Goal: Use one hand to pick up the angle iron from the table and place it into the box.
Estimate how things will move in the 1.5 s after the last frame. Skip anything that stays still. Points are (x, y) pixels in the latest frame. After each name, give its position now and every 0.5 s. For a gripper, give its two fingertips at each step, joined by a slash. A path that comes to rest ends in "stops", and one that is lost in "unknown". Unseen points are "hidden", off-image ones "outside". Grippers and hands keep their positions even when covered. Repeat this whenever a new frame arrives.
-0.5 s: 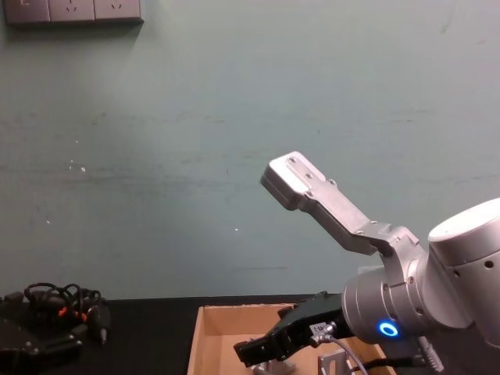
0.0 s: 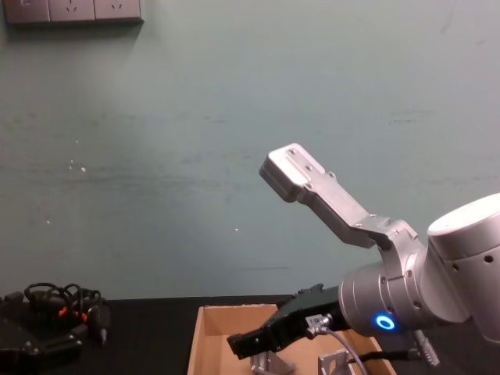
robot's right gripper: (234, 347)/(279, 309) (239, 312)/(286, 277) (316, 301)/(363, 269) (384, 312)/(433, 284)

